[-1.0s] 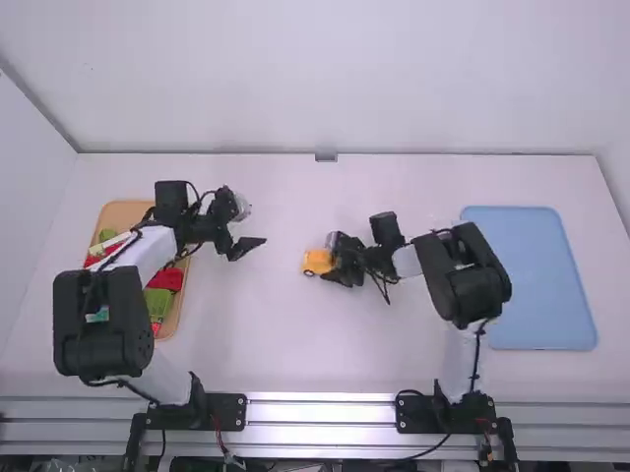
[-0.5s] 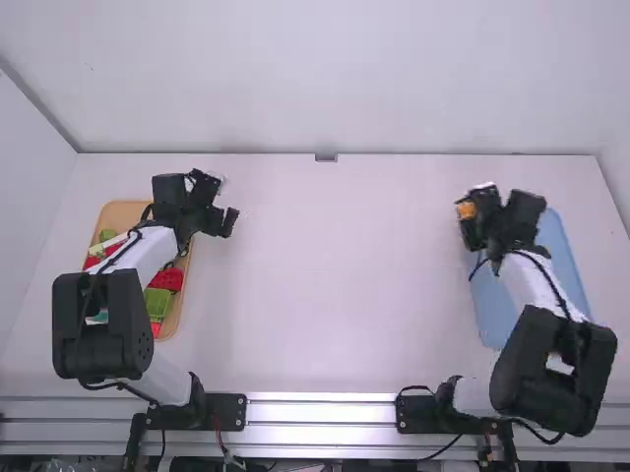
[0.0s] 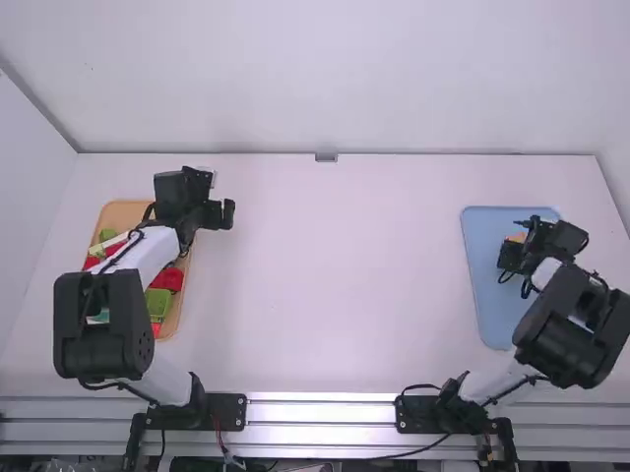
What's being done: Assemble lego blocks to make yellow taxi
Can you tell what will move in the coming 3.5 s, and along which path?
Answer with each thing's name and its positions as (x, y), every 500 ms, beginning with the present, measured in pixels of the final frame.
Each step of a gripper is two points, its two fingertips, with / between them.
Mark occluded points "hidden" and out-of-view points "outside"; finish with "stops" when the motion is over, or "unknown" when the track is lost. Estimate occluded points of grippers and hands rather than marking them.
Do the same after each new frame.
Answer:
robot's left gripper: (198, 200)/(234, 206) (206, 202)/(245, 209) (187, 171)/(231, 178) (179, 176)/(215, 178) (182, 207)/(202, 208) (196, 248)/(199, 248) (204, 269)/(204, 269) unknown
robot's right gripper: (506, 248)/(535, 254) (491, 234)/(537, 239) (440, 210)/(489, 202) (445, 215)/(482, 214) (447, 252)/(464, 252) (445, 273)/(449, 273) (451, 269)/(451, 269) unknown

